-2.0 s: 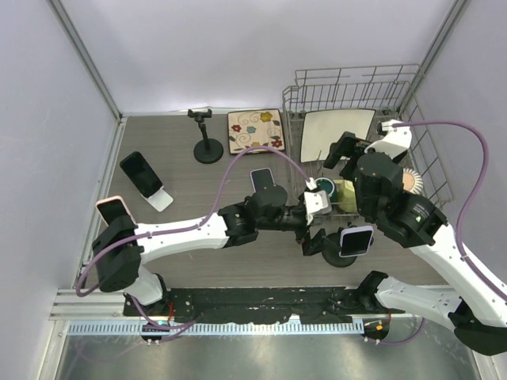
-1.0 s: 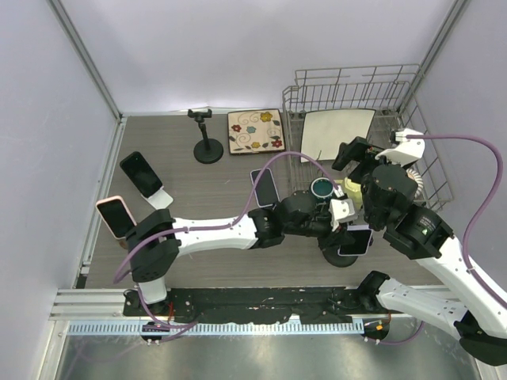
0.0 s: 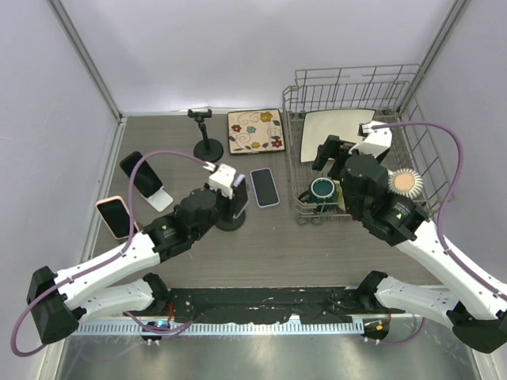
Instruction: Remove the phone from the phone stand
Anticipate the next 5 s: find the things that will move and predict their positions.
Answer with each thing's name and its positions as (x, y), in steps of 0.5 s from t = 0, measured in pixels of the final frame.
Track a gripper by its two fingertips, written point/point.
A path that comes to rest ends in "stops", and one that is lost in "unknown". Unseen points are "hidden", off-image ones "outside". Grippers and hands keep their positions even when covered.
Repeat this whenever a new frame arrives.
phone in lavender case: (240, 196) (230, 179) (231, 177) (231, 177) (231, 177) hidden hidden hidden hidden hidden hidden
black round-base phone stand: (231, 207) (225, 196) (224, 194) (224, 194) (224, 194) (224, 194) (224, 194) (226, 196) (229, 203) stops
robot's left gripper: (237, 194)/(241, 196) (223, 173)/(227, 173) (220, 172)/(238, 171) (203, 155)/(235, 154) (148, 168)/(182, 165) (139, 189)/(171, 186) (150, 195)/(182, 195) (176, 205)/(205, 211) (207, 204)/(233, 216) (216, 187)/(235, 193) (229, 193)/(234, 195)
robot's right gripper: (321, 147)/(353, 153) (315, 148)/(346, 152) (310, 149)/(342, 152) (285, 152)/(315, 151) (225, 186)/(253, 175) (212, 176)/(238, 169) (223, 173)/(237, 170) (231, 171)/(234, 170) (233, 179)/(236, 177) stops

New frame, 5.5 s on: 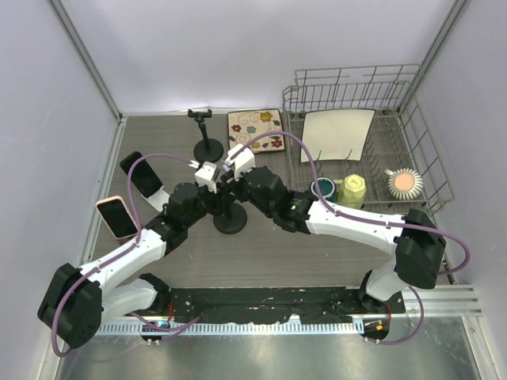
black round-base phone stand: (230, 204) (230, 205) (230, 206) (232, 208) (234, 209) (234, 208) (226, 205) (216, 184) (207, 159) (208, 152) (208, 152)
robot's left gripper: (228, 194)/(235, 196) (228, 194)/(235, 197) (226, 193)/(233, 196) (226, 192)/(233, 194) (224, 195)/(231, 196) (224, 196)/(231, 196) (217, 194)/(224, 194) (207, 173)/(215, 174) (199, 144)/(207, 144) (193, 142)/(211, 142) (179, 134)/(207, 135)
robot's right gripper: (230, 178)/(236, 173) (228, 177)/(236, 171) (229, 178)/(232, 176) (233, 180)/(236, 178) (238, 176)/(242, 175) (243, 171)/(246, 171) (278, 149)/(281, 149) (288, 156)/(292, 156) (298, 159)/(302, 159) (304, 159)/(308, 159) (297, 155)/(301, 154)

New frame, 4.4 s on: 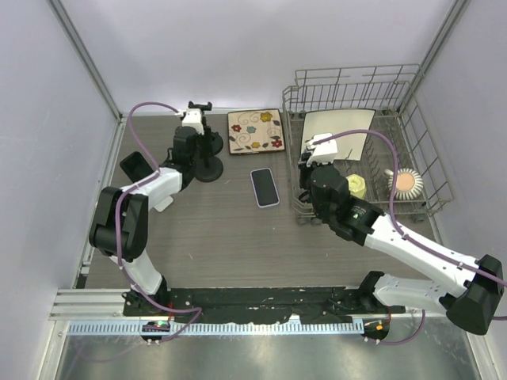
phone in lavender case: hidden (300, 161) (286, 161) (272, 166) (270, 168) (269, 175) (262, 179) (228, 191) (242, 192) stops
robot's left gripper: (194, 142)/(210, 142) (179, 134)/(208, 135) (203, 158)/(232, 171) (247, 171)/(270, 195) (259, 173)/(276, 190) (268, 183)/(270, 185) (256, 194)/(258, 195) (229, 198)/(231, 197) (242, 196)/(244, 195) (244, 197)/(249, 194) (236, 201)/(254, 191)
robot's right gripper: (304, 159)/(308, 158) (298, 155)/(302, 155) (283, 155)/(287, 155) (272, 162)/(275, 162) (268, 166)/(271, 167) (272, 169)/(278, 171) (282, 152)/(303, 160) (300, 146)/(324, 154) (316, 149)/(340, 158) (319, 152)/(345, 161) (315, 153)/(340, 161)

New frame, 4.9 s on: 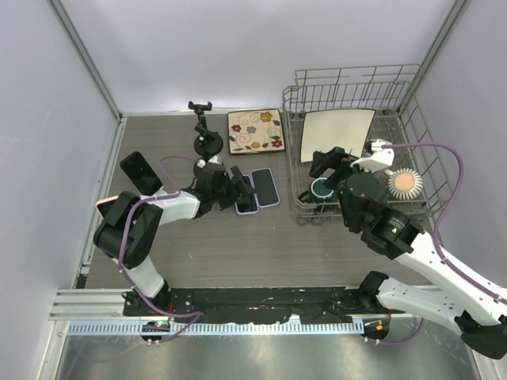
robot's left gripper: (237, 201)/(254, 191) (221, 205)/(244, 196) (186, 182)/(214, 173) (141, 190)/(170, 178) (88, 210)/(114, 187) (92, 212)/(120, 194) (91, 208)/(122, 196) (98, 209)/(129, 198) (100, 211)/(130, 199) (104, 209)/(129, 199) (99, 208)/(124, 197)
robot's right gripper: (316, 153)/(342, 161) (312, 154)/(338, 161) (312, 155)/(338, 162) (299, 163)/(327, 165) (289, 170)/(315, 168) (289, 180)/(315, 175) (289, 183)/(314, 177) (288, 184)/(312, 178) stops

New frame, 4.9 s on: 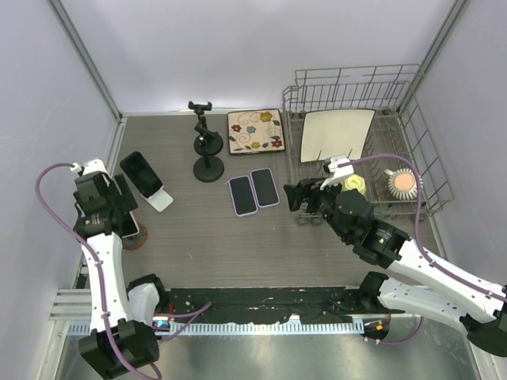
phone in pink case: (118, 216) (114, 204) (168, 200) (213, 217) (215, 216) (216, 213) (218, 212) (218, 212) (219, 210) (222, 201) (221, 199)
robot's left gripper: (102, 210)/(127, 200) (94, 197)/(120, 185) (149, 191)/(172, 180) (200, 208)/(222, 199) (204, 202)/(225, 195) (204, 200)/(224, 194) (203, 200)/(227, 192) (201, 216)/(227, 207) (212, 233)/(226, 227) (216, 219)/(230, 215) (196, 203)/(220, 192)

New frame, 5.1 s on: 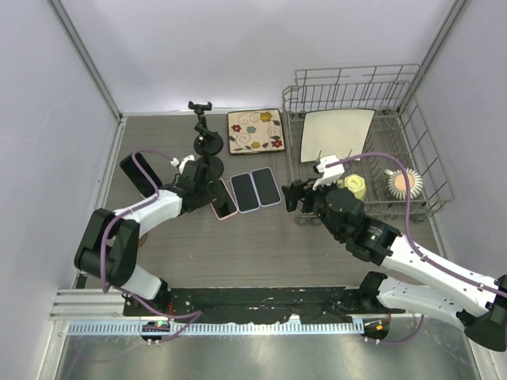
black phone: (141, 174) (141, 174) (141, 174) (141, 174) (142, 174) (142, 174) (143, 173) (143, 174) (143, 175) (147, 175) (154, 176)
robot's left gripper: (200, 204)/(223, 193) (212, 196)/(234, 185) (199, 191)/(223, 179) (122, 180)/(147, 159) (117, 172)/(141, 154) (118, 172)/(141, 156) (126, 173)/(148, 156) (125, 174)/(147, 156) (129, 177)/(147, 161) (122, 171)/(140, 156) (158, 182)/(179, 173)

